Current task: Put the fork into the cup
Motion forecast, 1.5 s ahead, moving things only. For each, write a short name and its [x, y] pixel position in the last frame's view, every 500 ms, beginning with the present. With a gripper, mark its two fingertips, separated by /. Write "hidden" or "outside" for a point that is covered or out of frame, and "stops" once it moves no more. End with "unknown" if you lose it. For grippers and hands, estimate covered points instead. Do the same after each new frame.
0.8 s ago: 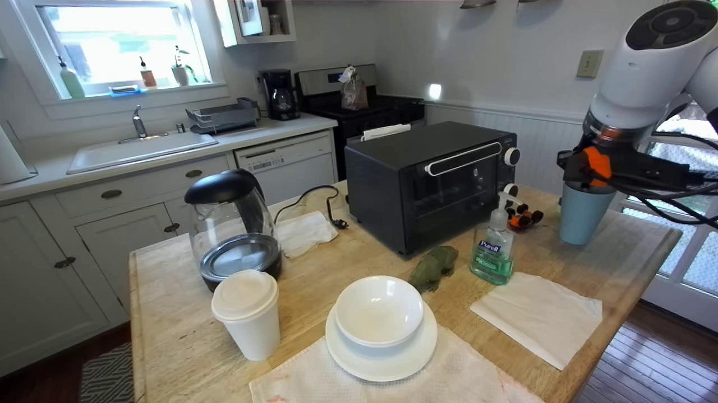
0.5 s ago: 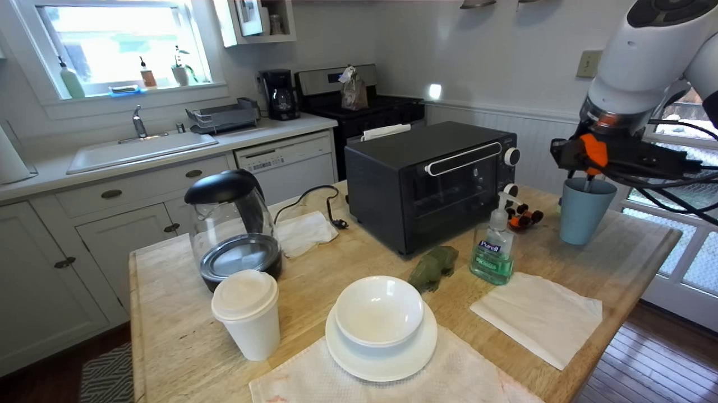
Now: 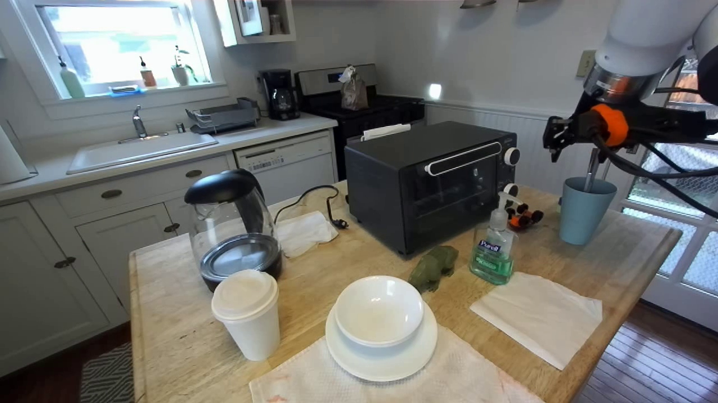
gripper: [596, 159]/[553, 159] [607, 155]/[558, 161] [643, 104]/[593, 113] [650, 95]/[600, 104]

